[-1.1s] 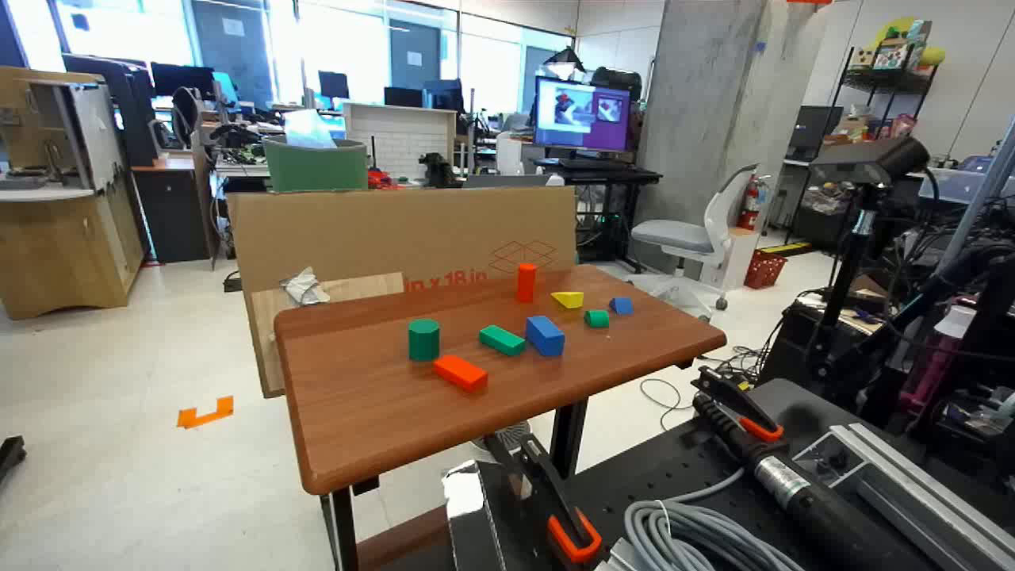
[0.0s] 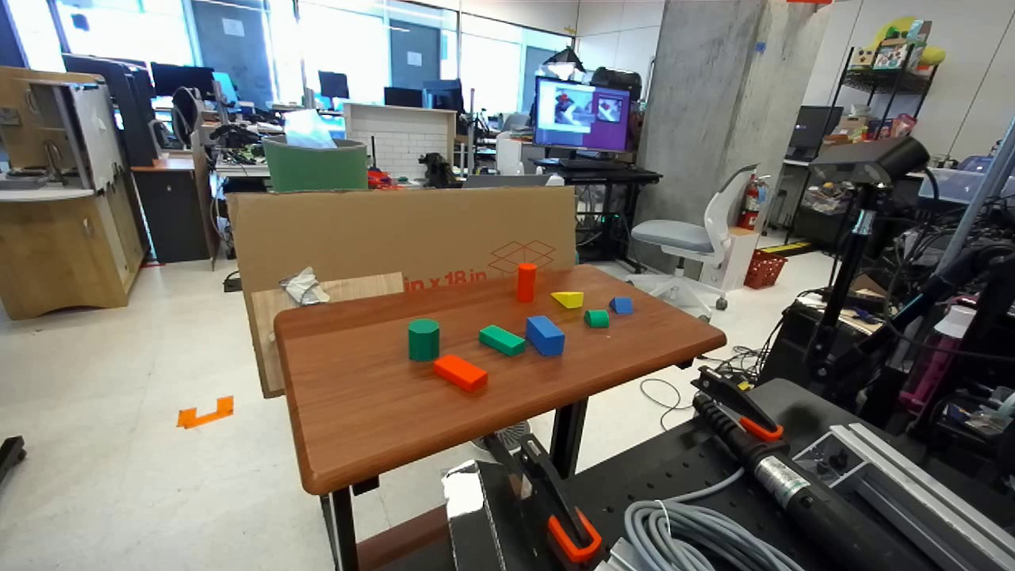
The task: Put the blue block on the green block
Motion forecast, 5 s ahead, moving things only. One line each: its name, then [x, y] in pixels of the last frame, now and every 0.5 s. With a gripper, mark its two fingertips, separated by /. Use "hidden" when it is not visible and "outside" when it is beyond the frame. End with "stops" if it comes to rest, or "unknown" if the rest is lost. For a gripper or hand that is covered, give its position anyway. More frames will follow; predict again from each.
gripper: outside outside [538, 74]/[439, 51] [560, 160]/[480, 156] [582, 198]/[510, 199] [605, 236]/[537, 242] [611, 279]/[549, 293] [592, 298]/[532, 314] [587, 304]/[529, 321] [575, 320]/[537, 333] [569, 323]/[548, 330]

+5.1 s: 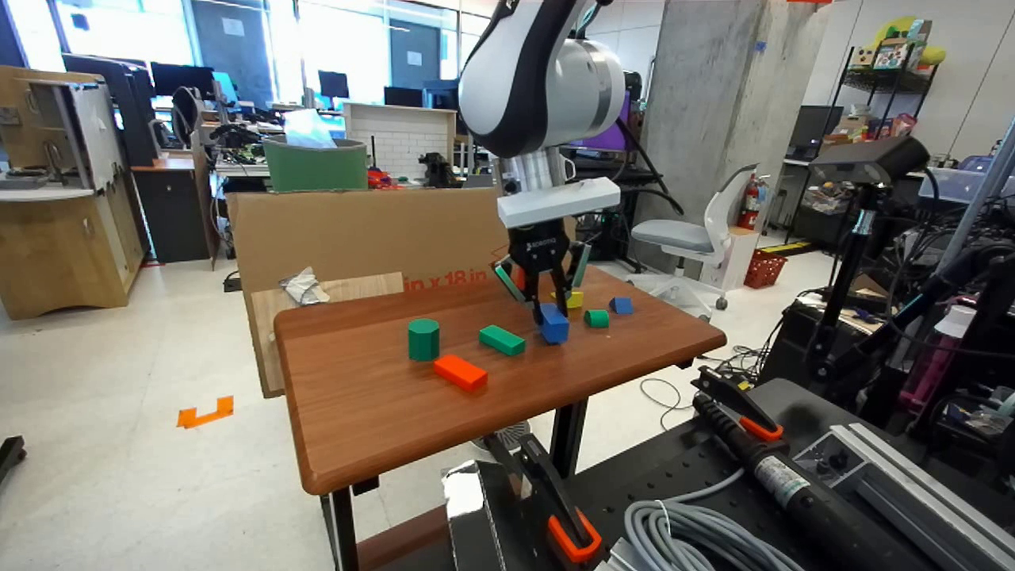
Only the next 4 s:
blue rectangular block: [552, 324] [507, 303] [461, 282] [446, 291] [440, 297] [434, 308] [430, 314] stops
gripper: [563, 316]/[542, 323] [509, 266]/[485, 270] [471, 268]/[445, 273] [459, 284]/[432, 291] [454, 289]/[428, 296] [449, 299]/[423, 307] [441, 306]/[415, 315] [451, 291]/[389, 312] [426, 200]/[344, 208]

